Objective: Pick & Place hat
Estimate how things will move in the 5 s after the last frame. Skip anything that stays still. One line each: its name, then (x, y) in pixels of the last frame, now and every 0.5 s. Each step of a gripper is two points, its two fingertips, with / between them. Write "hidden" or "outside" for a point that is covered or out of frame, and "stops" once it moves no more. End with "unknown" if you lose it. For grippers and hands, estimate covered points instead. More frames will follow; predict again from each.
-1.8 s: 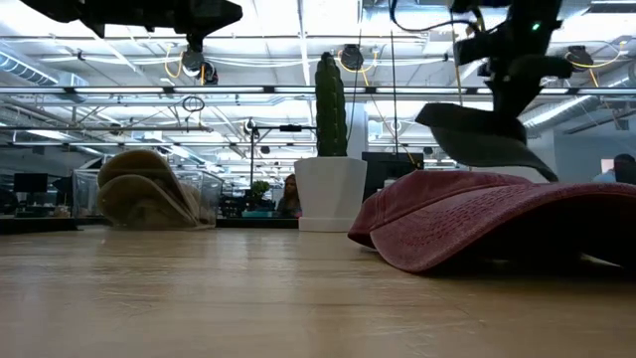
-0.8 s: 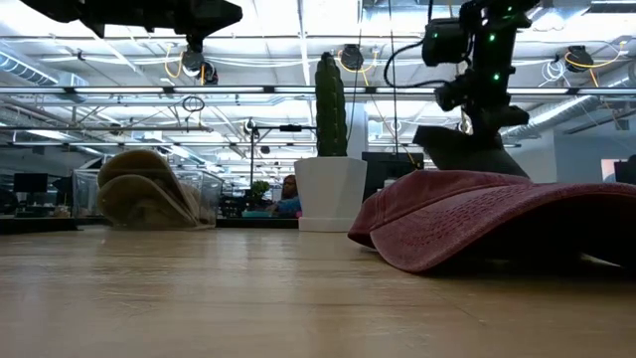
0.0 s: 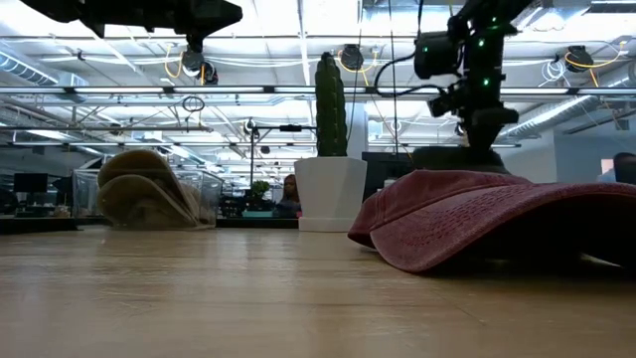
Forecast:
black baseball cap: (461, 175) (467, 193) (469, 191) (469, 191) (469, 191) (469, 191) (469, 193) (466, 188) (456, 172) (454, 163) (464, 173)
robot's right gripper: (481, 154)/(481, 154) (475, 166)/(473, 164) (485, 152)/(483, 145) (506, 148)/(503, 145) (504, 154)/(500, 147) (503, 163)/(498, 155) (495, 169)/(492, 162) (492, 150)/(492, 149) (479, 119)/(479, 118) (490, 124)/(490, 124) (490, 130)/(490, 129)

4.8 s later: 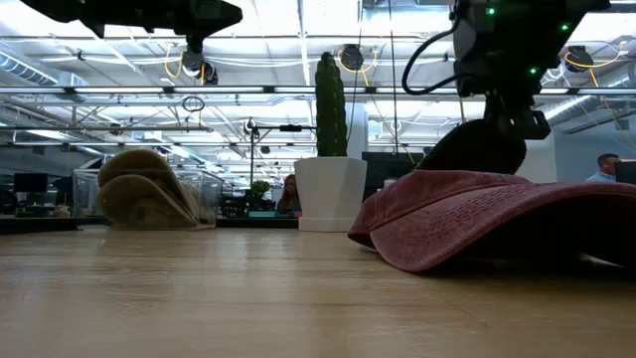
black baseball cap: (464, 167) (465, 182) (465, 198) hidden hidden hidden hidden hidden hidden hidden hidden
robot's right gripper: (487, 117)/(487, 116) (487, 139)/(487, 139) (483, 165)/(482, 164) (478, 180)/(477, 177) (467, 174)/(468, 164) (455, 133)/(460, 130) (463, 165)/(464, 165) (469, 189)/(469, 189) (464, 167)/(465, 167) (436, 142)/(436, 142) (416, 141)/(416, 142)

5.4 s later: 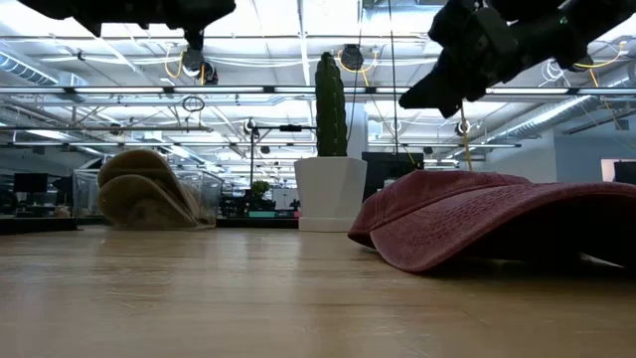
maroon baseball cap: (502, 221) (502, 221) (502, 221) (502, 221) (502, 221) (497, 220) (473, 217) (448, 213) (380, 190) (350, 162) (340, 143)
robot's left gripper: (237, 5)/(235, 1) outside (240, 6)/(240, 3) outside outside (220, 0)/outside (234, 3)/outside (237, 4)/(235, 1) (230, 12)/(226, 9) (291, 69)/(288, 68) (320, 89)/(306, 83)
robot's right gripper: (405, 102)/(405, 103) (403, 91)/(402, 92) (401, 88)/(401, 88) (406, 82)/(405, 82) (438, 113)/(432, 119) (492, 135)/(477, 146) (512, 175)/(494, 184) (478, 173)/(477, 174) (391, 144)/(391, 144) (375, 129)/(375, 129) (366, 110)/(366, 110)

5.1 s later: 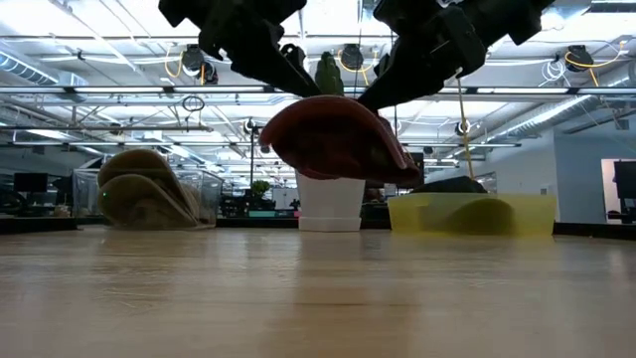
maroon baseball cap: (338, 140) (328, 125) (331, 123) (342, 118) (276, 107) (210, 80) (191, 76) (175, 115) (162, 143) (156, 151) (153, 154)
robot's left gripper: (321, 96)/(307, 91) (318, 97)/(306, 90) (315, 95)/(309, 92) (314, 94)/(314, 94) (265, 72)/(264, 72) (199, 52)/(199, 52) (187, 45)/(187, 45) (176, 85)/(176, 85) (171, 123)/(171, 123) (167, 130)/(168, 129) (175, 121)/(175, 119)
robot's right gripper: (366, 109)/(366, 109) (359, 98)/(359, 98) (355, 89)/(355, 89) (354, 81)/(354, 81) (358, 88)/(357, 86) (364, 98)/(363, 96) (389, 114)/(385, 112) (390, 114)/(387, 112) (405, 132)/(401, 130) (399, 124)/(395, 122) (397, 124)/(392, 121)

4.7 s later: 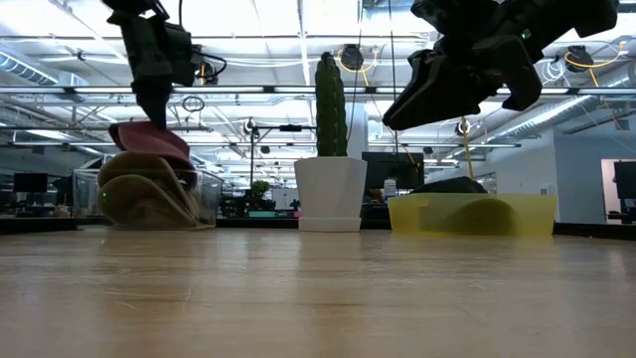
robot's left gripper: (164, 131)/(165, 129) (190, 99)/(189, 100) (189, 120)/(183, 126) (189, 135)/(178, 155) (193, 147)/(183, 168) (189, 146)/(183, 161) (186, 146)/(183, 156) (186, 134)/(186, 135) (193, 107)/(193, 108) (200, 124)/(200, 142) (187, 140)/(183, 162)
robot's right gripper: (398, 123)/(394, 121) (393, 126)/(389, 124) (386, 131)/(383, 127) (380, 131)/(377, 128) (382, 133)/(379, 130) stops

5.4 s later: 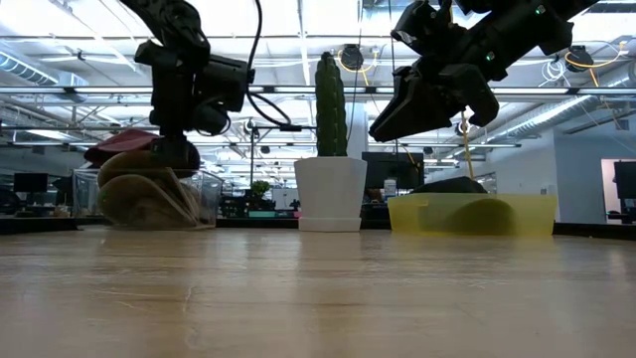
maroon baseball cap: (144, 155) (144, 156) (144, 147) (144, 138) (144, 135) (145, 155) (148, 164) stops
robot's left gripper: (175, 142)/(173, 159) (171, 144)/(171, 145) (167, 104)/(167, 105) (165, 78)/(165, 79) (168, 106)/(168, 106) (167, 135)/(166, 136) (177, 150)/(177, 151) (164, 159)/(164, 160) (167, 153)/(161, 162) (174, 123)/(169, 133) (170, 103)/(170, 109)

